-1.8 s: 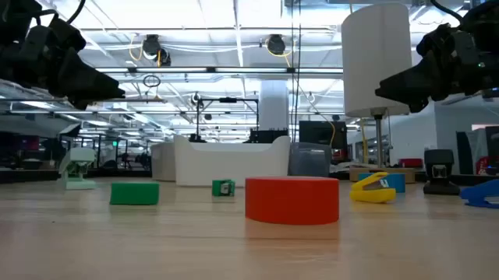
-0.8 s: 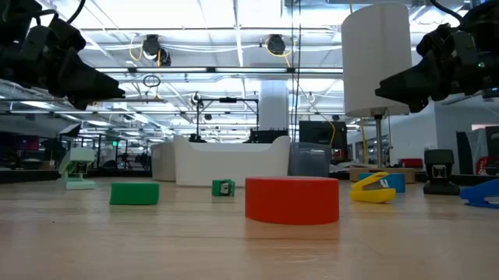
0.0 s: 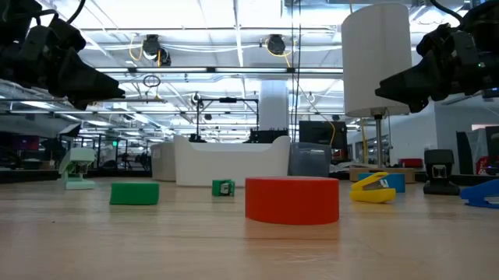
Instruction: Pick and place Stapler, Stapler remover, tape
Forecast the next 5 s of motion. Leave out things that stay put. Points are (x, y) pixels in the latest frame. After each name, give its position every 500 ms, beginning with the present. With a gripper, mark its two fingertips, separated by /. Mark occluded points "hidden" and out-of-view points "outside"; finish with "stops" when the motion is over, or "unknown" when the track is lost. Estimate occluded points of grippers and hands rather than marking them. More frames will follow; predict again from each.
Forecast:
robot's right gripper: (381, 92)/(377, 100) (381, 92)/(377, 100) (378, 81)/(376, 94) (394, 3)/(384, 22) (372, 6)/(372, 29) (432, 60)/(458, 71) (457, 97)/(483, 102) (461, 122)/(485, 128) (438, 140)/(463, 148) (430, 134)/(454, 142) (431, 129)/(455, 137)

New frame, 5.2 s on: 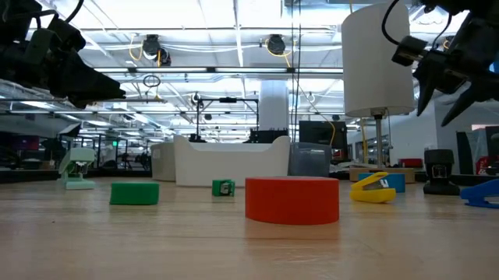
robot's right gripper: (420, 122)/(442, 132) (409, 114)/(429, 125) (398, 122)/(424, 135) (391, 125)/(437, 144) (419, 115)/(479, 115) (421, 143)/(477, 135) (413, 184)/(468, 186) (420, 189)/(480, 193) (422, 187)/(483, 193) (422, 187)/(483, 193) (430, 197)/(487, 203)

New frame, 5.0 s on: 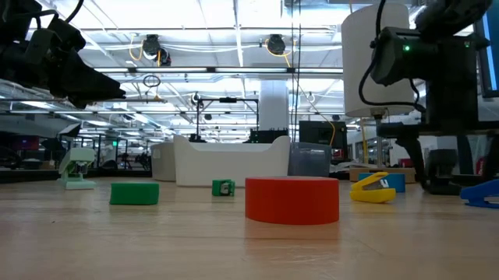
black stapler: (443, 173) (456, 172) (454, 163) (439, 143) (421, 117) (412, 93) (392, 80) (382, 75) (360, 71) (342, 72) (309, 71)
robot's left gripper: (125, 94)/(122, 87) (125, 94)/(122, 87) (125, 94)/(122, 87) (125, 94)/(122, 87) (125, 94)/(122, 87) (125, 94)/(122, 88) (131, 61)/(129, 46) (131, 43)/(127, 27) (187, 7)/outside (244, 17)/(243, 8) (263, 43)/(262, 35)
robot's right gripper: (430, 197)/(487, 203) (465, 211)/outside (458, 190)/(490, 194) (441, 162)/(463, 167) (425, 128)/(441, 135) (419, 107)/(433, 117) (398, 92)/(412, 105) (391, 87)/(402, 102) (368, 84)/(377, 101) (354, 91)/(360, 104) (323, 91)/(329, 101)

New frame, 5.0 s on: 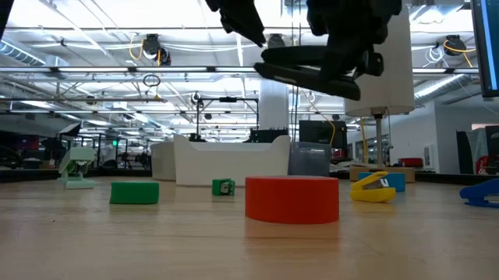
black stapler: (309, 71) (301, 75) (296, 77) (291, 79) (289, 78) (287, 75) (286, 73) (283, 72) (223, 87) (200, 89) (202, 120)
robot's left gripper: (263, 43)/(262, 35) (270, 62)/(267, 58) (276, 59)/(274, 52) (276, 59)/(272, 49) (277, 73)/(272, 62) (277, 76)/(272, 64) (277, 71)/(273, 63) (269, 73)/(266, 65) (213, 79)/(208, 75) (192, 78)/(194, 78) (196, 117)/(200, 117)
robot's right gripper: (323, 91)/(329, 101) (315, 92)/(321, 104) (314, 94)/(321, 106) (315, 108)/(320, 117) (304, 97)/(309, 107) (302, 94)/(306, 104) (300, 92)/(304, 103) (305, 76)/(311, 103) (304, 87)/(317, 110) (302, 87)/(317, 111) (305, 77)/(315, 99)

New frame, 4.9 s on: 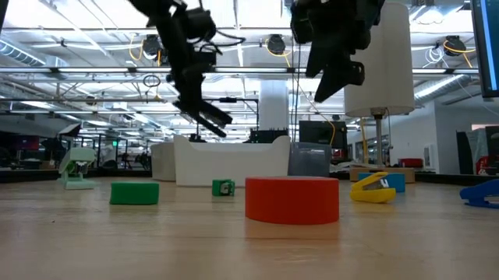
black stapler: (203, 117) (197, 131) (195, 141) hidden hidden hidden hidden hidden hidden hidden hidden
robot's left gripper: (197, 108)/(201, 109) (192, 128)/(196, 128) (192, 137)/(196, 137) (185, 147)/(190, 148) (186, 151)/(190, 152) (183, 151)/(190, 154) (190, 119)/(197, 119) (108, 93)/(96, 87) (97, 123)/(82, 122) (91, 151)/(72, 152) (85, 151)/(62, 151)
robot's right gripper: (308, 84)/(317, 107) (313, 35)/(318, 56) (314, 19)/(319, 43) (313, 19)/(318, 43) (313, 19)/(318, 43) (313, 19)/(318, 43) (313, 19)/(318, 43) (325, 20)/(325, 45) (351, 4)/(342, 36) (364, 8)/(353, 44) (364, 8)/(354, 44)

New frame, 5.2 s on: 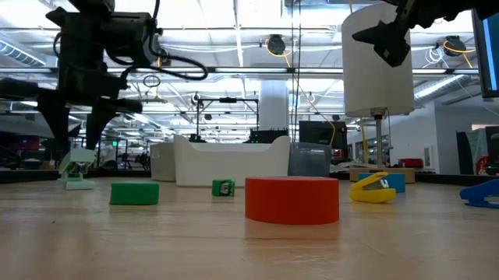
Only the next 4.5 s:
mint green stapler: (77, 170) (74, 170) (86, 157) (123, 119) (178, 63) (193, 72) (199, 97) (204, 122) (201, 134) (199, 146)
robot's left gripper: (82, 157)/(58, 156) (80, 175)/(56, 176) (73, 182)/(55, 182) (129, 117)/(123, 115) (193, 61)/(196, 58) (204, 85)/(209, 82) (208, 112)/(214, 112) (206, 129)/(210, 130) (202, 143)/(207, 144) (197, 155)/(202, 156)
robot's right gripper: (364, 8)/(354, 44) (364, 8)/(354, 45) (363, 3)/(352, 41) (363, 3)/(352, 41) outside/(355, 38) (371, 6)/(358, 44) (370, 6)/(358, 44) (369, 5)/(357, 44) (366, 9)/(355, 46) (366, 9)/(356, 46)

